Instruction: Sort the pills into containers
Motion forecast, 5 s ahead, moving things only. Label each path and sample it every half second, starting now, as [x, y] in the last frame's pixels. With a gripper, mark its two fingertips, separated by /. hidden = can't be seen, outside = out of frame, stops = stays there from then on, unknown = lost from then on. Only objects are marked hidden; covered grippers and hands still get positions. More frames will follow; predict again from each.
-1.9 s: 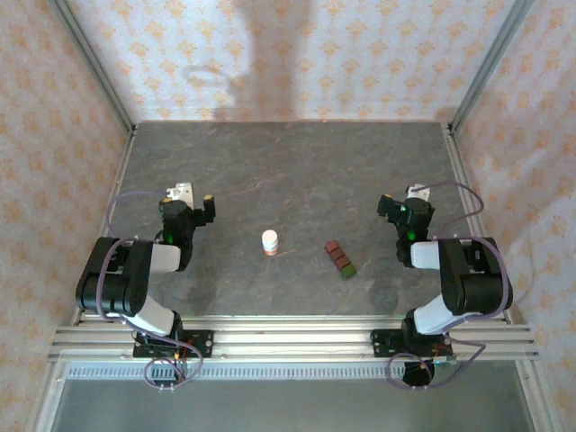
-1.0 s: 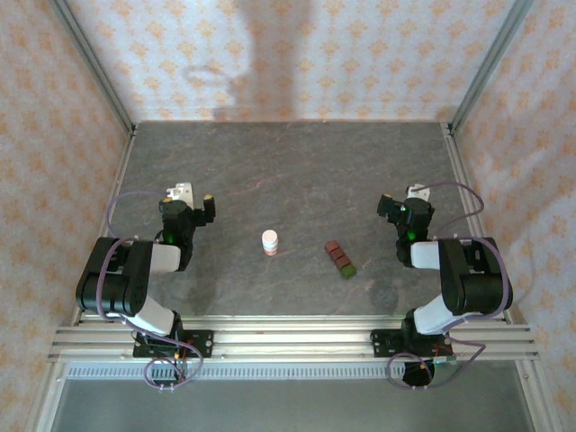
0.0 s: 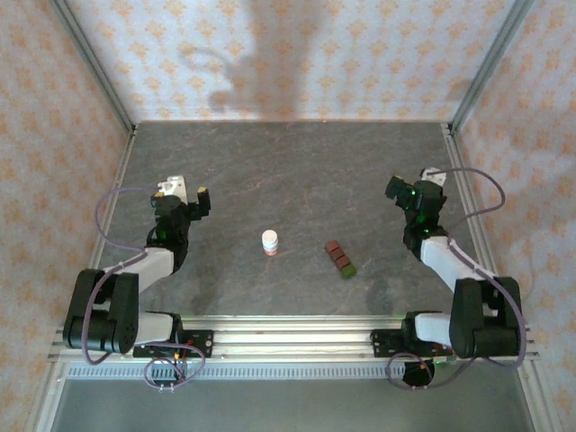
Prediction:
red and green pill organizer: [340, 259] [340, 259] [340, 259] [340, 259] [340, 259] [341, 257] [340, 218] [328, 189] [321, 172] [315, 158] [314, 152]
robot's left gripper: [167, 192]/[200, 189] [157, 189]/[189, 177] [185, 201]/[217, 193] [202, 208]/[234, 204] [207, 210]/[239, 207] [209, 210]/[241, 207] [227, 200]/[256, 198] [264, 199]/[288, 196] [267, 183]/[274, 163] [293, 183]/[288, 160] [303, 172]/[293, 151]
robot's right gripper: [400, 179]/[430, 191] [395, 182]/[422, 201] [349, 233]/[375, 240] [333, 254]/[359, 254] [328, 257]/[349, 254] [333, 254]/[345, 253] [339, 215]/[350, 218] [322, 174]/[329, 179] [324, 157]/[328, 163] [316, 149]/[320, 154] [316, 144]/[319, 148]

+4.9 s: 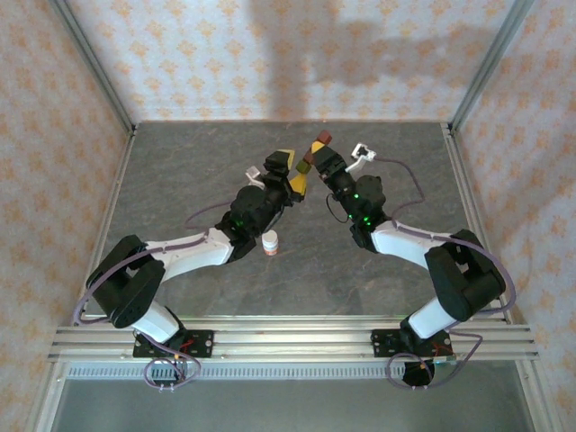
red and green pill organizer: [313, 152] [318, 150] [314, 151] [310, 154] [309, 159] [313, 160] [313, 158] [310, 156] [307, 164] [306, 168] [307, 169]
robot's left gripper: [302, 173]/[293, 152] [308, 172]/[297, 153] [308, 175]/[297, 156] [306, 177]/[294, 158] [306, 175]/[295, 158] [307, 173]/[297, 158] [308, 165]/[302, 157] [297, 159]/[293, 151] [289, 159]/[292, 152] [289, 161]/[293, 155] [291, 163]/[297, 156]
robot's right gripper: [315, 145]/[318, 149] [319, 142]/[322, 147] [315, 144]/[319, 148] [311, 145]/[315, 148] [309, 153]/[314, 155] [311, 158]/[316, 160] [310, 159]/[322, 163] [346, 149]/[363, 162] [330, 151]/[344, 175] [320, 151]/[328, 176] [313, 161]/[314, 166]

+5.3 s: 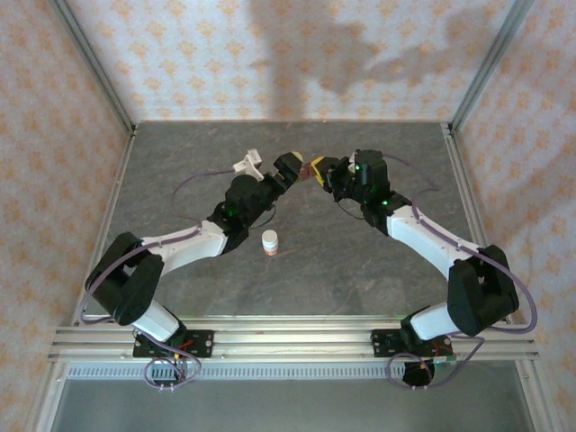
red and green pill organizer: [308, 171] [316, 175] [318, 175] [316, 177] [314, 184] [312, 191] [310, 193] [311, 184] stops
robot's left gripper: [286, 172]/[299, 156] [263, 171]/[276, 156] [276, 184]/[285, 170] [286, 182]/[293, 170] [288, 182]/[294, 171] [265, 188]/[277, 176] [268, 201]/[284, 189] [283, 193]/[292, 180] [288, 185]/[292, 175] [290, 183]/[293, 176] [291, 181]/[292, 177]
robot's right gripper: [315, 165]/[316, 169] [324, 169]/[326, 172] [328, 168]/[329, 171] [325, 169]/[326, 172] [322, 170]/[323, 173] [320, 180]/[321, 183] [318, 186]/[319, 189] [320, 176]/[321, 179] [316, 178]/[317, 182] stops

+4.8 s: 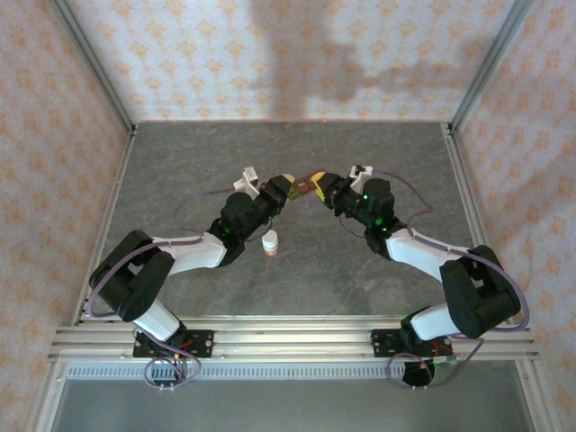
red and green pill organizer: [308, 185] [307, 186] [309, 187] [313, 189] [318, 191] [319, 197] [315, 208] [311, 219] [313, 233] stops
robot's left gripper: [291, 182]/[292, 178] [288, 179]/[289, 176] [291, 188]/[293, 185] [299, 196]/[302, 193] [300, 194]/[302, 192] [295, 200]/[307, 187] [272, 204]/[286, 191] [244, 186]/[271, 174] [241, 190]/[273, 183] stops
robot's right gripper: [314, 178]/[315, 182] [317, 164]/[322, 183] [330, 177]/[337, 197] [320, 188]/[327, 204] [316, 192]/[318, 199] [316, 191]/[317, 194] [323, 192]/[326, 196] [309, 218]/[312, 220] [308, 232]/[313, 234] [312, 228]/[328, 235] [314, 233]/[338, 235]

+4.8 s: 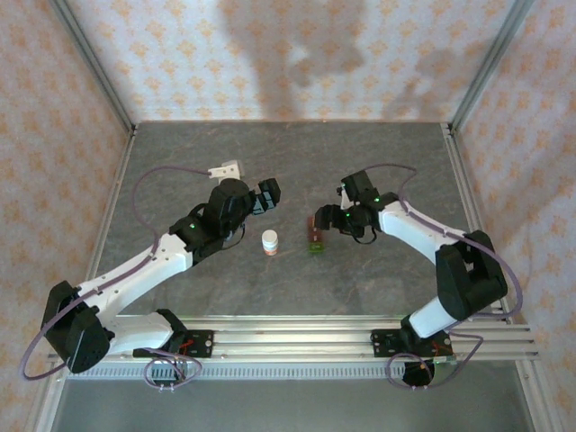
red and green pill organizer: [315, 234] [316, 234] [318, 233] [320, 233] [323, 232] [321, 223] [317, 212] stops
robot's left gripper: [241, 190]/[272, 182] [240, 190]/[271, 182] [243, 192]/[273, 183] [248, 196]/[278, 188] [251, 197]/[281, 188] [268, 196]/[294, 187] [293, 192]/[311, 179] [304, 196]/[321, 183] stops
robot's right gripper: [319, 225]/[340, 229] [309, 244]/[334, 243] [319, 241]/[340, 240] [317, 241]/[337, 239] [323, 242]/[334, 240] [319, 229]/[329, 227] [314, 226]/[324, 225] stops

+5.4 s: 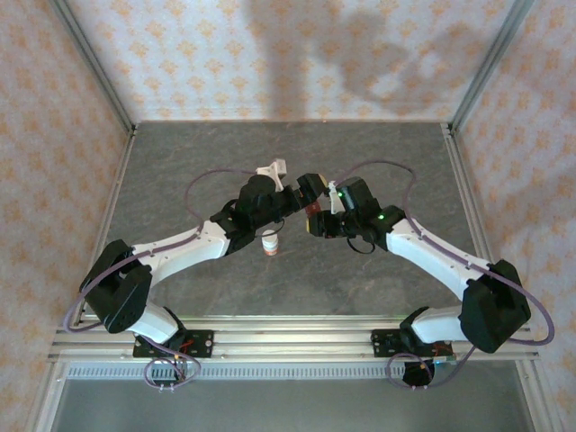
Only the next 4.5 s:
red and green pill organizer: [314, 210] [313, 210] [313, 211] [313, 212] [312, 215] [312, 221] [314, 226] [316, 231] [321, 232] [324, 229]
robot's left gripper: [305, 194]/[324, 181] [301, 195]/[321, 182] [302, 195]/[321, 182] [304, 197]/[323, 183] [310, 197]/[329, 184] [269, 183]/[288, 168] [256, 198]/[277, 184] [256, 198]/[278, 184] [253, 189]/[279, 179] [264, 185]/[296, 190]
robot's right gripper: [311, 225]/[320, 224] [311, 225]/[320, 224] [310, 226]/[319, 225] [309, 228]/[318, 227] [307, 226]/[317, 226] [311, 236]/[320, 235] [312, 250]/[322, 248] [312, 250]/[332, 246] [335, 240]/[357, 240] [342, 221]/[367, 227]

